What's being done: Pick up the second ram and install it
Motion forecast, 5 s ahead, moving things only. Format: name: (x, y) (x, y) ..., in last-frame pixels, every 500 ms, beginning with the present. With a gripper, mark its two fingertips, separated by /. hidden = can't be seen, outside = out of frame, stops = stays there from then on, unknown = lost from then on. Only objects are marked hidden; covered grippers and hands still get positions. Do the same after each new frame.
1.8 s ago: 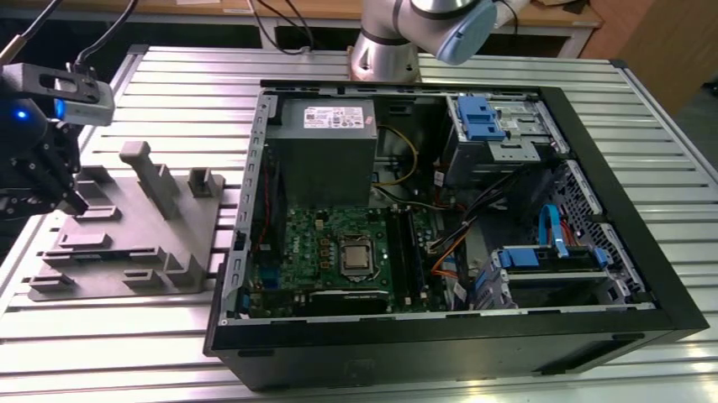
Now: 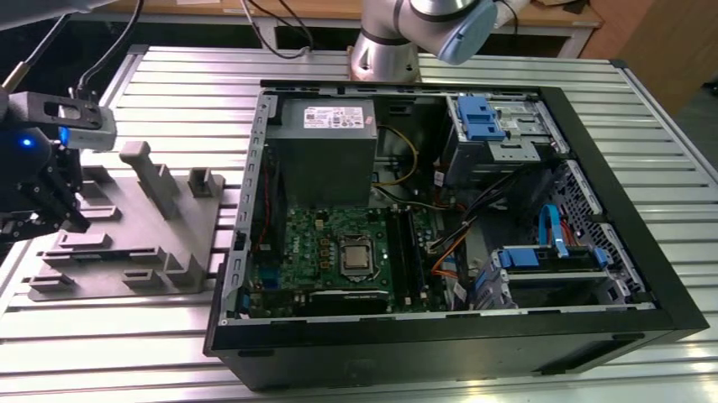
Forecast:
gripper: (81, 229)/(80, 229) (81, 231)/(81, 232) (82, 234)/(82, 234) (83, 236)/(83, 236) (84, 238)/(84, 238) (85, 240)/(85, 241) (88, 244)/(87, 244) (89, 246)/(88, 246) (88, 246)/(88, 246) (88, 245)/(87, 248) (89, 239)/(83, 254)

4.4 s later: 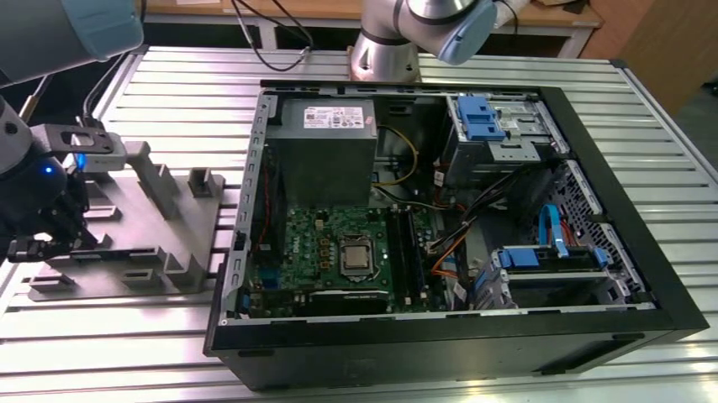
gripper: (88, 246)/(88, 246) (89, 240)/(84, 253) (90, 237)/(82, 256) (92, 239)/(85, 258) (94, 243)/(88, 260) stops

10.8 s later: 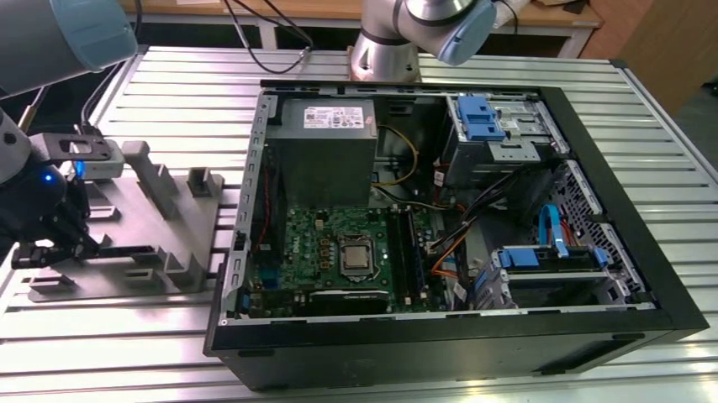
dark RAM stick: (98, 252) (96, 250) (94, 249) (90, 245) (86, 241) (82, 236) (79, 232) (75, 228) (71, 225) (66, 219) (60, 212)
gripper: (90, 251)/(90, 252) (89, 250)/(89, 251) (86, 247)/(86, 248) (82, 243)/(82, 244) (77, 238)/(76, 239) (72, 234)/(72, 235) (68, 231)/(68, 232) (64, 226)/(63, 227) (59, 222)/(59, 223) (54, 217)/(54, 218) (46, 210)/(46, 211)

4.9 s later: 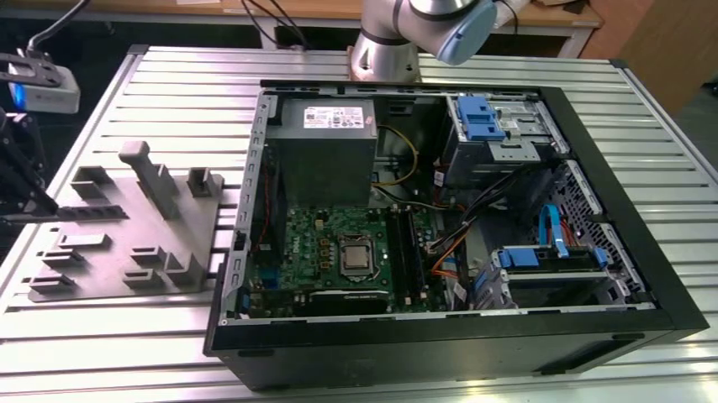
dark RAM stick: (62, 214) (55, 205) (47, 197) (39, 188) (33, 181) (27, 174) (22, 169) (17, 163) (12, 158) stops
gripper: (48, 212)/(47, 213) (39, 203)/(38, 204) (28, 194)/(28, 195) (19, 185)/(19, 186) (11, 178)/(11, 179) (4, 171)/(3, 172) outside outside outside stops

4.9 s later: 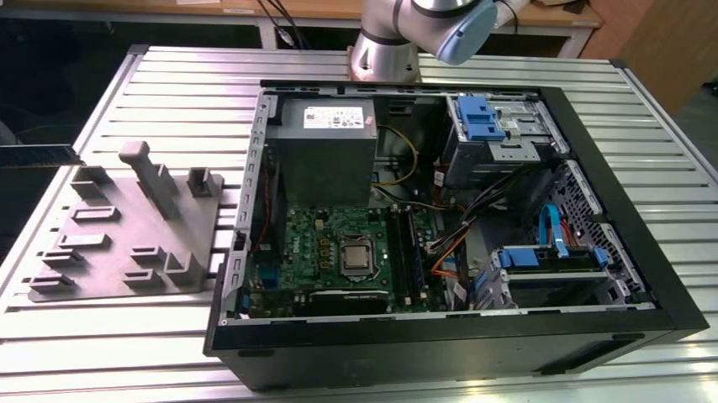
dark RAM stick: (10, 157) (11, 157) (15, 157) (24, 157) (36, 157) (49, 157) (63, 157) (79, 157) (95, 157) (113, 157) (130, 157)
gripper: outside outside outside (0, 152)/outside (14, 152)/(13, 153) (28, 152)/(27, 153) (44, 152)/(43, 153) (60, 152)/(59, 153) (78, 152)/(77, 153) (97, 152)/(96, 153) (115, 152)/(114, 153)

